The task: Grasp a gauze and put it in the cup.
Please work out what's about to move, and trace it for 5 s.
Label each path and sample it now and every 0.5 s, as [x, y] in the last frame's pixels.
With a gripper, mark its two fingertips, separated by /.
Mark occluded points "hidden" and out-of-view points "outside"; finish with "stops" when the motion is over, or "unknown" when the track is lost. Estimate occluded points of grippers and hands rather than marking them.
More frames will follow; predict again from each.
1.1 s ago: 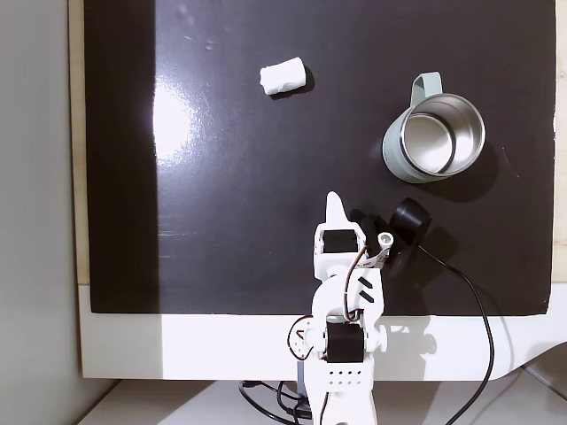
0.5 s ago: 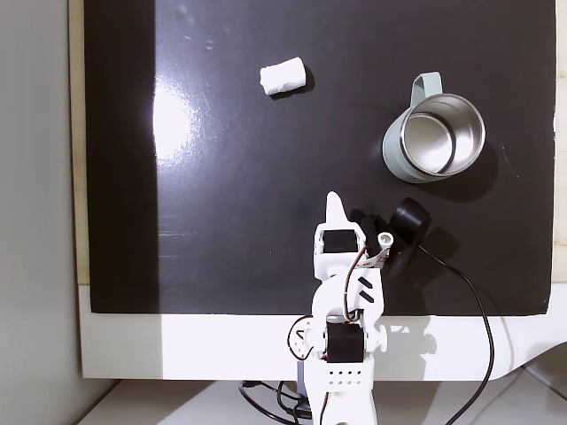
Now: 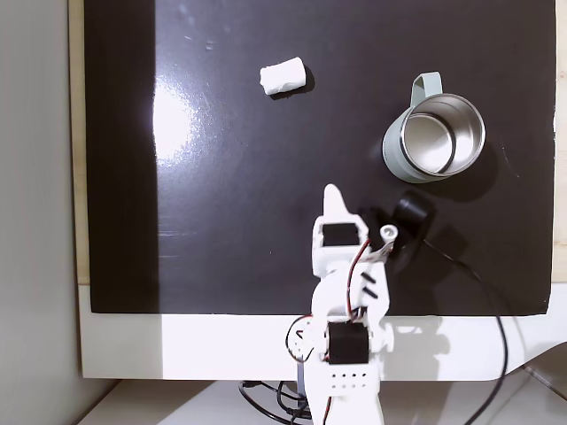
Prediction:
white gauze roll: [283, 76] [283, 76] [283, 76] [283, 76] [283, 76] [283, 76] [283, 76] hidden [284, 65] [377, 83] [468, 117]
gripper: [333, 185]/[333, 185] [332, 139]/[332, 139] [331, 118]/[332, 92] [321, 86]/[319, 51] [298, 79]/[290, 42] [291, 89]/[284, 56] [289, 88]/[286, 73] [285, 95]/[283, 86] [289, 72]/[287, 60] [381, 83]/[384, 71] [489, 128]/[496, 117]

